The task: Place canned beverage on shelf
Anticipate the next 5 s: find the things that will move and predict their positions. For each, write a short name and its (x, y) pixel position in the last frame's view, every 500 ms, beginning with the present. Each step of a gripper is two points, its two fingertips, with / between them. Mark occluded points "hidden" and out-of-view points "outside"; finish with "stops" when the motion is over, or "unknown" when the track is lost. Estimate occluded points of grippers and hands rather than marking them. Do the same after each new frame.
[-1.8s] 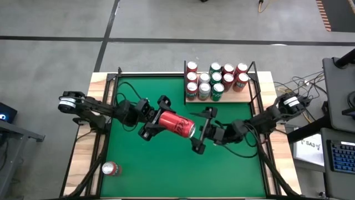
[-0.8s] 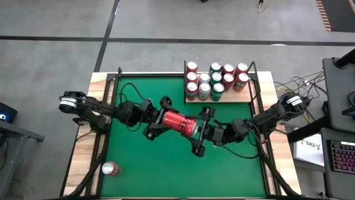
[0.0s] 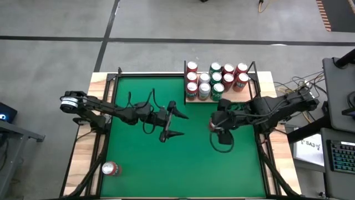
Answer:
red soda can: (215, 123) (215, 130) (215, 132) (215, 132) (214, 132) (211, 132) (210, 132) (208, 131) (204, 126) (203, 124) (202, 124)
robot's left gripper: (188, 119)/(184, 133) (194, 126)/(190, 139) (197, 127)/(193, 143) (205, 128)/(202, 143) (205, 122)/(205, 138) (206, 125)/(205, 141) (212, 127)/(210, 143) (211, 128)/(211, 140) (203, 119)/(208, 129) stops
robot's right gripper: (211, 130)/(212, 118) (211, 136)/(211, 124) (211, 138)/(211, 126) (212, 138)/(211, 126) (210, 138)/(209, 126) (209, 138)/(208, 126) (208, 139)/(206, 126) (205, 140)/(203, 127) (208, 131)/(211, 117) (206, 128)/(209, 115) (203, 127)/(206, 116)

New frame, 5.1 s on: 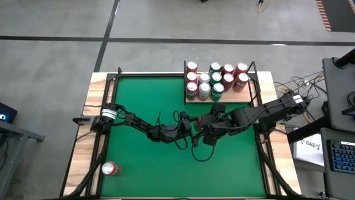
red soda can: (202, 124) (214, 115) (225, 106) (230, 99) (228, 96) (227, 95) (227, 95) (227, 95) (227, 94) stops
robot's left gripper: (202, 119)/(207, 130) (203, 122)/(208, 135) (196, 114)/(201, 129) (174, 92)/(179, 109) (162, 80)/(169, 95) (161, 77)/(170, 92) (161, 77)/(169, 92) (161, 77)/(169, 91) (161, 77)/(169, 91) (161, 77)/(169, 91) (165, 80)/(173, 95)
robot's right gripper: (203, 127)/(206, 116) (219, 121)/(221, 110) (230, 107)/(233, 97) (230, 101)/(234, 92) (228, 97)/(232, 88) (226, 97)/(230, 89) (226, 96)/(230, 88) (226, 97)/(231, 87) (226, 95)/(232, 85) (226, 93)/(232, 82) (223, 88)/(230, 78)

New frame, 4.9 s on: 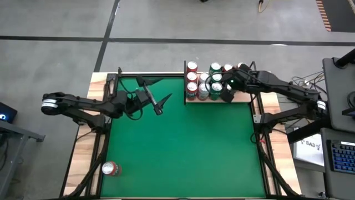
robot's left gripper: (163, 79)/(171, 93) (173, 87)/(178, 99) (177, 92)/(178, 95) (177, 93)/(177, 94) (177, 94)/(177, 94) (177, 94)/(177, 94) (177, 94)/(177, 94) (177, 94)/(177, 94) (177, 116)/(177, 116) (152, 137)/(152, 137) (125, 161)/(125, 161)
robot's right gripper: (224, 87)/(231, 77) (230, 86)/(233, 83) (229, 87)/(229, 87) (228, 88)/(228, 88) (227, 90)/(227, 90) (229, 89)/(229, 89) (232, 97)/(232, 97) (234, 93)/(234, 93) (231, 98)/(231, 98) (219, 112)/(219, 112) (218, 123)/(218, 123)

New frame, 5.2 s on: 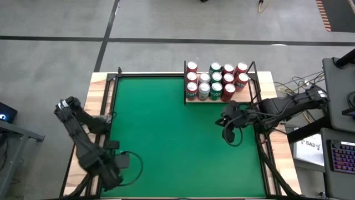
red soda can: hidden (112, 169) (112, 169) (112, 169) (112, 169) (136, 161) (166, 148) (182, 136) (184, 133) (187, 130) (198, 121)
robot's left gripper: (117, 165)/(117, 165) (106, 170)/(106, 175) (105, 159)/(105, 174) (108, 161)/(108, 176) (109, 163)/(110, 176) (128, 159)/(128, 171) (168, 139)/(162, 149) (181, 130)/(174, 139) (186, 125)/(180, 135) (189, 125)/(182, 135) (190, 118)/(182, 132)
robot's right gripper: (216, 123)/(216, 123) (213, 125)/(213, 125) (214, 126)/(214, 126) (214, 126)/(214, 126) (214, 126)/(214, 126) (212, 131)/(212, 131) (208, 144)/(208, 144) (200, 142)/(201, 135) (192, 141)/(195, 126) (189, 137)/(192, 124) (199, 129)/(202, 118)

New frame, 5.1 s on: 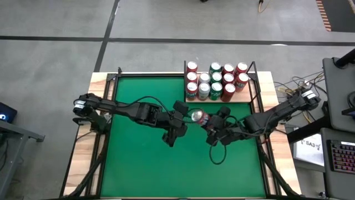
red soda can: (201, 118) (215, 118) (218, 117) (214, 122) (213, 122) (213, 122) (208, 120) (198, 119) (195, 118) stops
robot's left gripper: (190, 117)/(183, 131) (193, 117)/(189, 132) (198, 114)/(199, 130) (203, 115)/(205, 131) (211, 116)/(213, 131) (212, 116)/(214, 129) (209, 114)/(211, 126) (194, 112)/(198, 123) stops
robot's right gripper: (201, 127)/(206, 117) (212, 123)/(218, 115) (214, 122)/(221, 114) (210, 126)/(217, 118) (209, 125)/(217, 118) (209, 126)/(217, 118) (206, 130)/(216, 118) (205, 133)/(214, 119) (196, 122)/(205, 109) (194, 115)/(205, 105) (191, 118)/(202, 108)

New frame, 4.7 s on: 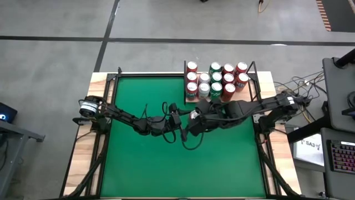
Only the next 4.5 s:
red soda can: (195, 118) (195, 118) hidden hidden hidden (232, 89) (242, 82) (242, 90) (240, 92) (239, 92)
robot's left gripper: (193, 111)/(197, 122) (193, 111)/(197, 122) (193, 111)/(197, 122) (193, 110)/(198, 126) (189, 105)/(195, 121) (180, 93)/(188, 110) (179, 89)/(186, 105) (178, 87)/(186, 103) stops
robot's right gripper: (191, 119)/(202, 108) (190, 121)/(201, 110) (191, 120)/(200, 112) (200, 116)/(208, 109) (213, 101)/(222, 94) (233, 89)/(243, 84) (245, 88)/(255, 84) (243, 94)/(253, 90) (240, 96)/(250, 92) (239, 94)/(248, 90)

